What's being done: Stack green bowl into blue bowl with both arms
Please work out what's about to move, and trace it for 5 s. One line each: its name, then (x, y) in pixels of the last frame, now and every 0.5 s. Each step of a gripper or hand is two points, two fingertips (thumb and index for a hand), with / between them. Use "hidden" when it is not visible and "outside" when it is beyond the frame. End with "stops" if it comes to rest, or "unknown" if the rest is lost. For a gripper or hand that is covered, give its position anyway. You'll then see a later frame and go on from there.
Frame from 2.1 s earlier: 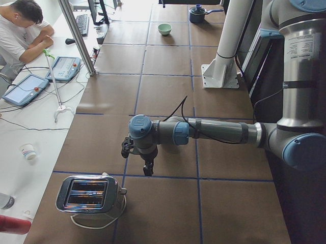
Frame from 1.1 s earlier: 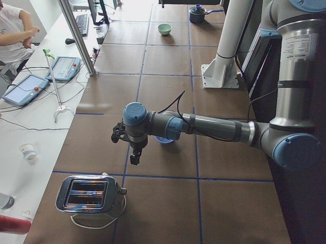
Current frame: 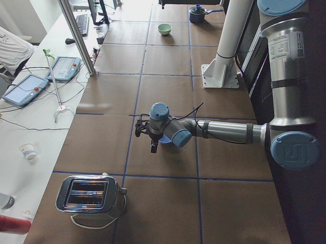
blue bowl: (165, 137) (165, 137) (162, 125) (159, 112) (159, 97) (159, 82) (160, 70) stops
robot's left gripper: (153, 151)/(155, 137) (163, 150)/(164, 137) (164, 144)/(164, 142) (160, 123)/(160, 122) (160, 87)/(160, 86) (161, 75)/(161, 75) (162, 75)/(162, 75) (161, 77)/(161, 75) (153, 85)/(154, 78) (138, 123)/(144, 112) (154, 168)/(158, 151)

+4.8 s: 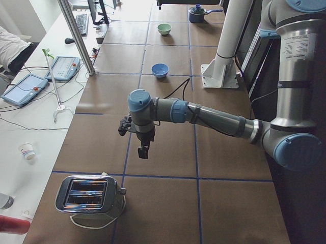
green bowl: (165, 29) (165, 29) (165, 29) (165, 29) (162, 31) (156, 35) (155, 45) (160, 61) (162, 68) stops
hand on the left: outside (24, 20)/(30, 24) (42, 30)/(47, 34) (46, 33)/(50, 36) (48, 34)/(51, 37) stops
hand on the right: outside (22, 35)/(25, 39) (27, 47)/(29, 50) (30, 46)/(29, 49) (34, 43)/(32, 45) (40, 38)/(42, 39) (43, 35)/(47, 35) stops
robot's left gripper: (147, 157)/(152, 141) (160, 177)/(163, 159) stops
robot's right gripper: (159, 11)/(158, 8) (162, 14)/(160, 10) (163, 22)/(162, 19) (164, 28)/(163, 25) (163, 28)/(163, 27) (157, 30)/(157, 30) (157, 48)/(157, 47) (163, 63)/(164, 63) (164, 65)/(164, 64) (163, 65)/(163, 64) (160, 65)/(163, 61)

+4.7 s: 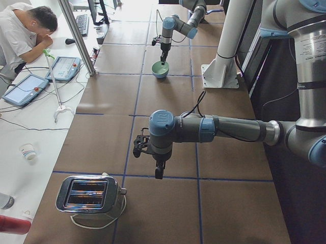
robot's right gripper: (162, 65)/(163, 64) (157, 61)/(160, 56) (146, 38)/(147, 32) (153, 16)/(151, 11) (168, 8)/(166, 4) stops

